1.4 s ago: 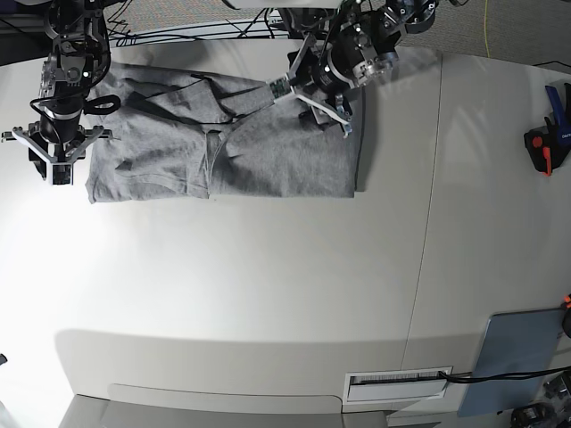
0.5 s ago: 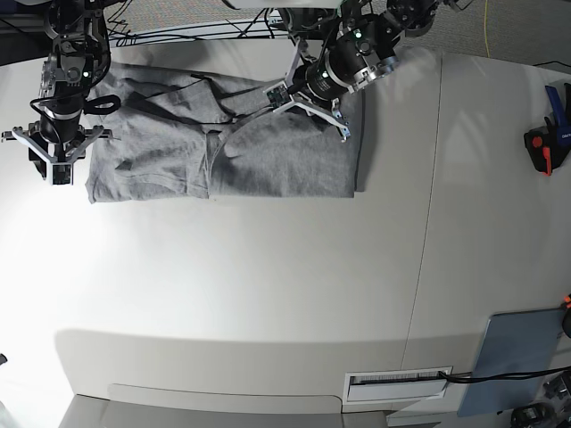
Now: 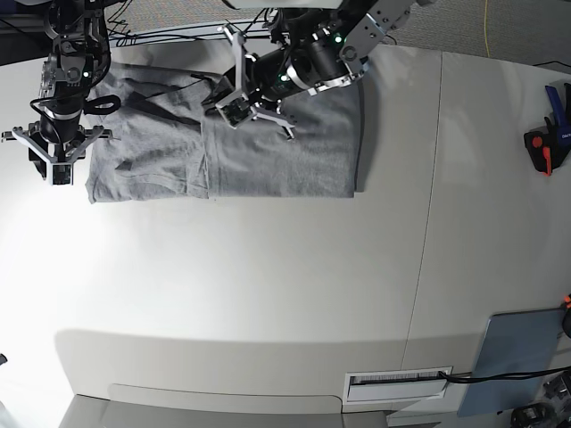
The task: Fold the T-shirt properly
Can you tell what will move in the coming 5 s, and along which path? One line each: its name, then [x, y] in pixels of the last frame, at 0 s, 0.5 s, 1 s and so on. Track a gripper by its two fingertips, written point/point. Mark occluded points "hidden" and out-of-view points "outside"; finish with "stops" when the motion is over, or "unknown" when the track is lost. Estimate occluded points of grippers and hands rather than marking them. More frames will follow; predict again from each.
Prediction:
grey printed T-shirt: [224, 133] [224, 133] [224, 133] [224, 133] [224, 133] [224, 133] [224, 133] [224, 133] [224, 133] [226, 133] [237, 136]
robot's left gripper: [208, 109]/[207, 107] [208, 110]/[191, 77] [248, 153]/[223, 119] [330, 187]/[298, 162] stops
robot's right gripper: [60, 168]/[48, 168] [66, 164]/[54, 165] [79, 151]/[56, 155] [71, 137]/[51, 135] [87, 143]/[63, 139] [104, 139]/[81, 133] [120, 138]/[100, 132] [127, 132]/[108, 129] [131, 131]/[115, 129] [142, 135]/[138, 135] [135, 156]/[131, 156]

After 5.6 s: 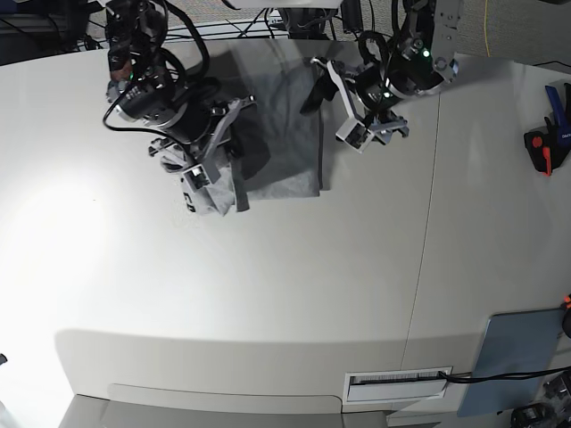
grey printed T-shirt: [252, 140] [263, 138] [272, 136] [272, 135] [272, 135] [272, 135] [272, 135] [272, 135] [272, 135] [275, 137] [280, 142]
robot's left gripper: [336, 140]/[304, 117] [337, 120]/[307, 99] [337, 122]/[307, 100] [338, 129]/[307, 107] [325, 156]/[295, 127] [268, 161]/[245, 125] [286, 164]/[281, 158] [282, 159]/[281, 159] [278, 159]/[259, 133] [279, 174]/[275, 169] [372, 197]/[366, 194]
robot's right gripper: [241, 142]/[236, 145] [272, 142]/[268, 145] [336, 129]/[312, 144] [340, 134]/[317, 152] [178, 190]/[150, 196] [113, 159]/[86, 161] [108, 158]/[81, 158] stops

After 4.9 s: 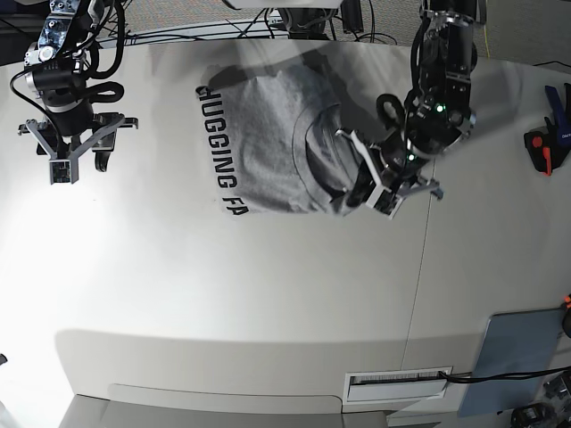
grey printed T-shirt: [280, 143] [282, 141] [282, 141] [282, 141] [293, 147] [308, 154] [320, 160] [320, 160] [321, 160] [314, 152] [294, 147]
robot's left gripper: [359, 204]/[353, 201] [396, 201]/[370, 190] [333, 135]/[312, 117] [315, 100]/[297, 80] [364, 134]/[344, 118] [369, 143]/[349, 128] [410, 194]/[389, 182] [406, 155]/[400, 152] [404, 154]/[399, 152] [372, 173]/[367, 171] [352, 196]/[347, 194]
robot's right gripper: [108, 158]/[82, 158] [108, 156]/[82, 157] [76, 163]/[49, 164] [91, 165]/[65, 166] [174, 164]/[148, 174] [216, 187]/[214, 188] [198, 165]/[197, 165] [202, 199]/[202, 199] [237, 180]/[237, 180] [235, 137]/[234, 137] [227, 123]/[226, 123]

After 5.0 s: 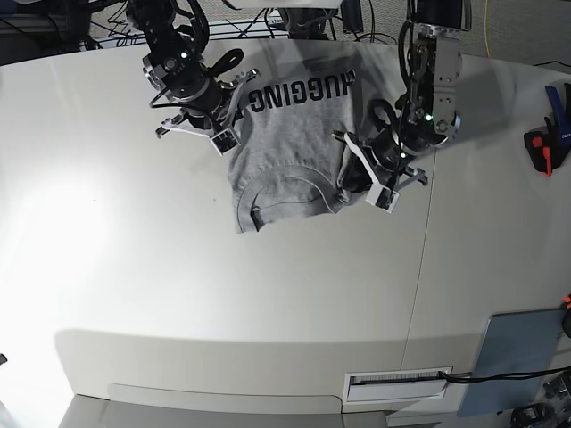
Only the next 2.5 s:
robot's left gripper: [351, 194]/[346, 191] [397, 198]/[396, 198] [447, 117]/[446, 117] [441, 26]/[440, 26] outside [443, 2]/[440, 2]
robot's right gripper: [227, 122]/[227, 123] [161, 136]/[160, 136] [102, 74]/[102, 75] outside outside outside

